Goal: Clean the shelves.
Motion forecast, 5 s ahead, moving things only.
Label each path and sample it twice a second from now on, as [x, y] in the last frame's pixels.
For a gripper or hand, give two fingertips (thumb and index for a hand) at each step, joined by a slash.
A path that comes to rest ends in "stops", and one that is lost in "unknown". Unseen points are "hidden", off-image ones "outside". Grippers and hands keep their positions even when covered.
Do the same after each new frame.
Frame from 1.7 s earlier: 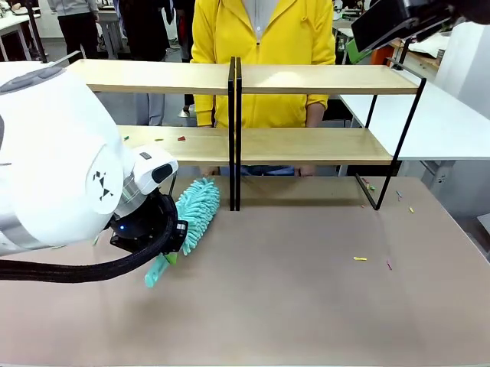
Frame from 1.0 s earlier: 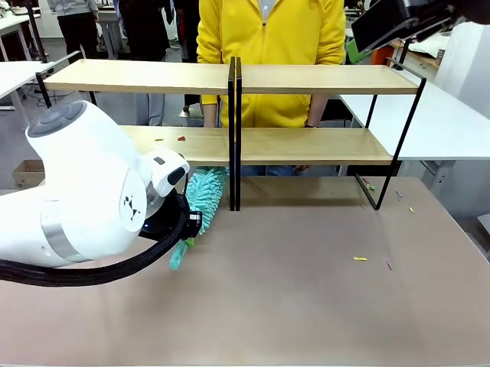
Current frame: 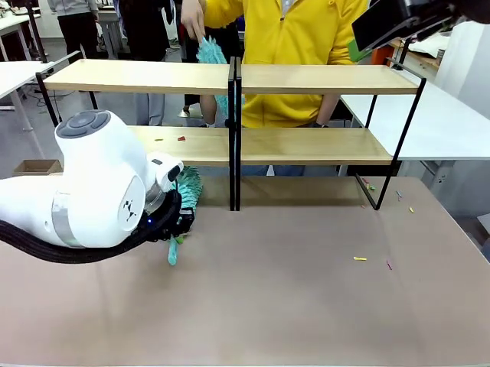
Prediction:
turquoise microfiber duster: [181, 206] [145, 206] [127, 208] [118, 211] [102, 224] [97, 215] [95, 199] [98, 193] [107, 202] [86, 146] [43, 47]
teal microfiber duster: [218, 76] [214, 98] [217, 109] [197, 110] [177, 110] [149, 111] [120, 113] [112, 112] [135, 107] [163, 123] [195, 151]
small red scrap: [181, 138] [181, 138] [181, 138] [173, 139] hidden hidden hidden hidden hidden hidden [91, 206]
small green scrap: hidden hidden hidden hidden [126, 138] hidden hidden hidden hidden hidden [87, 193]
hand on the left: [204, 34]/[201, 43] [207, 54]/[201, 61] [218, 65]/[212, 72] [209, 67]/[200, 74] [196, 67]/[183, 71] [180, 68]/[165, 70] [164, 68]/[149, 70] [160, 75]/[147, 77] [175, 90]/[166, 95] [188, 119]/[182, 125] [201, 157]/[196, 164]
hand on the right: [305, 148]/[304, 157] [303, 148]/[302, 157] [299, 147]/[298, 156] [296, 147]/[295, 156] [294, 147]/[293, 156] [294, 148]/[292, 157] [293, 148]/[292, 157] [292, 148]/[291, 158] [290, 148]/[288, 158] [285, 153]/[284, 162] [279, 160]/[279, 168]
robot's left gripper: [181, 241]/[176, 242] [162, 237]/[157, 239] [146, 234]/[142, 237] [140, 236]/[135, 239] [125, 252]/[119, 254] [101, 265]/[94, 267] [94, 244]/[87, 247] [75, 220]/[68, 223] [77, 223]/[70, 226] [34, 223]/[32, 227] outside

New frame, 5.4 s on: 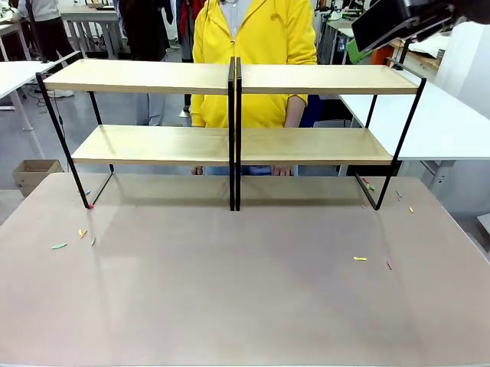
turquoise microfiber duster: hidden hidden hidden hidden hidden [69, 236] [86, 240] [100, 280] [113, 270] [114, 250] [107, 247]
teal microfiber duster: hidden [201, 157] [203, 159] [220, 159] [227, 159] stops
hand on the left: [202, 170]/[198, 177] [201, 154]/[196, 163] [201, 148]/[196, 157] [215, 148]/[211, 157] [224, 148]/[219, 157] stops
hand on the right: [273, 171]/[277, 177] [282, 161]/[283, 169] [286, 150]/[285, 159] [300, 149]/[299, 158] [305, 151]/[304, 160] stops
robot's left gripper: outside outside outside outside outside outside outside outside [43, 273]/[44, 276] [27, 256]/[28, 260] [26, 240]/[32, 261]
robot's right gripper: [414, 38]/[353, 52] [414, 38]/[353, 52] [414, 38]/[353, 52] [414, 38]/[353, 52] [384, 67]/[331, 65] [463, 192]/[440, 147] [481, 207]/[455, 158] [466, 213]/[449, 161] [414, 273]/[398, 232] [401, 277]/[387, 238] [404, 277]/[389, 238]

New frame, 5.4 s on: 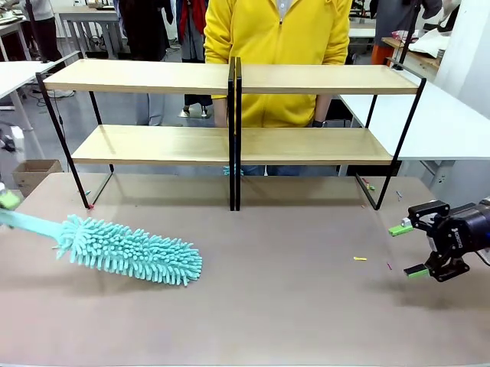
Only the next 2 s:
turquoise microfiber duster: [101, 244] [112, 263] stops
robot's left gripper: [11, 202]/[16, 224] outside outside outside outside
robot's right gripper: [403, 276]/[389, 236] [397, 234]/[390, 188] [394, 203]/[393, 151] [435, 178]/[452, 117] [415, 194]/[423, 136]

